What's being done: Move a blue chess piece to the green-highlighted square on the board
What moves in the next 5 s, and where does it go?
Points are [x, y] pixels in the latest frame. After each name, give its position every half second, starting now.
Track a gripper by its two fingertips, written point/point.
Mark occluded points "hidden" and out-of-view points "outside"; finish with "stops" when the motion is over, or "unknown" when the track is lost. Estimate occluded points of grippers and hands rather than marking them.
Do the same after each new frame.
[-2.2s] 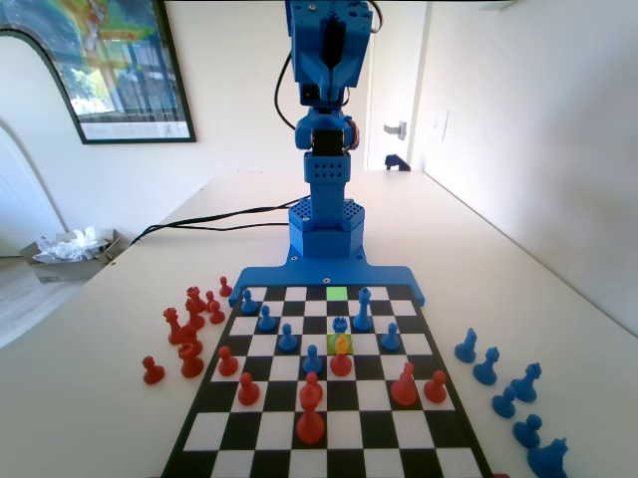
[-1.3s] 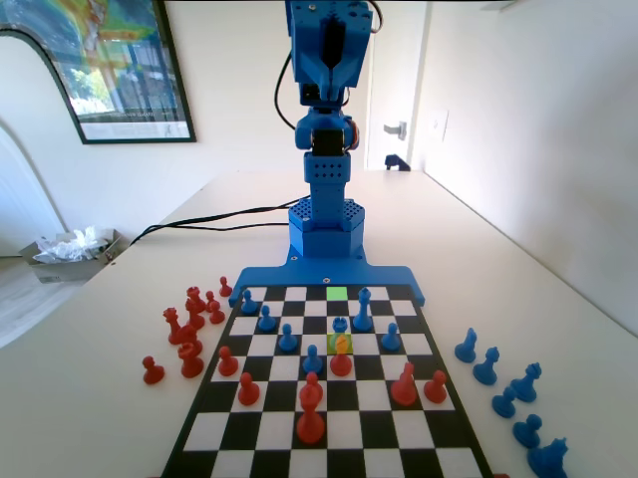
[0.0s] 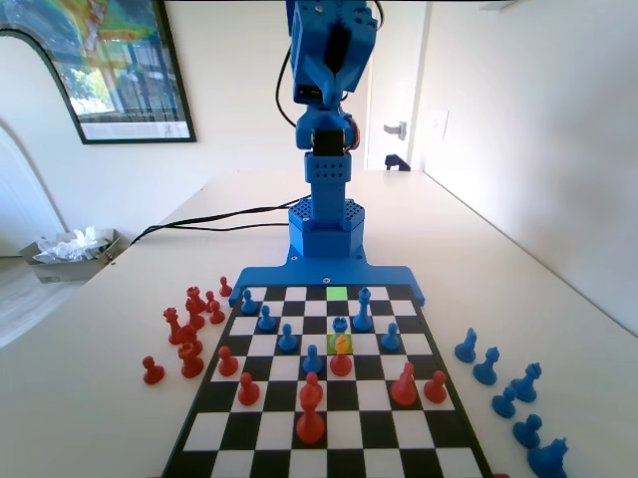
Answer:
blue rook chess piece: [340, 335] [340, 335] [340, 335] [340, 335] [340, 335] [340, 335] [340, 335] [340, 335] [340, 334] [339, 329] [335, 303]
gripper: [333, 126]/[333, 126] [305, 172]/[305, 172] [286, 261]/[286, 261] [317, 307]/[328, 300] [329, 316]/[338, 309] [336, 332]/[346, 324] [335, 345]/[345, 337] [335, 348]/[344, 341] [335, 354]/[343, 347] [334, 346]/[338, 343] [333, 305]/[337, 301]

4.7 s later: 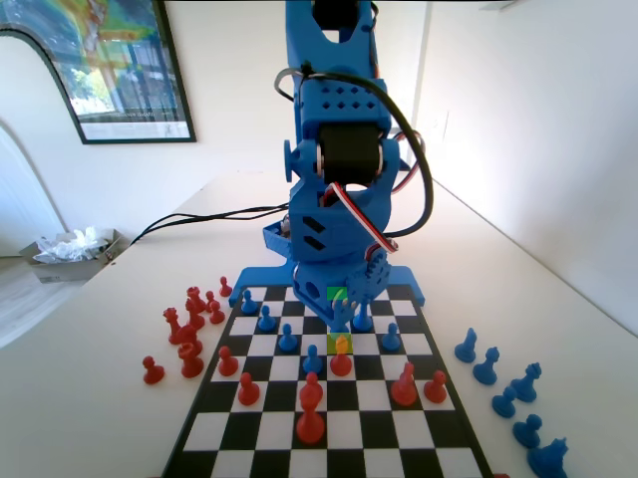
blue rook chess piece: [339, 326] [333, 288] [332, 282] [335, 284] stops
gripper: [333, 332]/[338, 328] [328, 300]/[332, 297] [327, 299]/[330, 296] [333, 301]/[336, 298] [334, 307]/[342, 300] [336, 293]/[346, 287] [327, 234]/[327, 234] [316, 160]/[316, 160] [317, 127]/[317, 127] [318, 124]/[318, 124] [319, 133]/[319, 133]

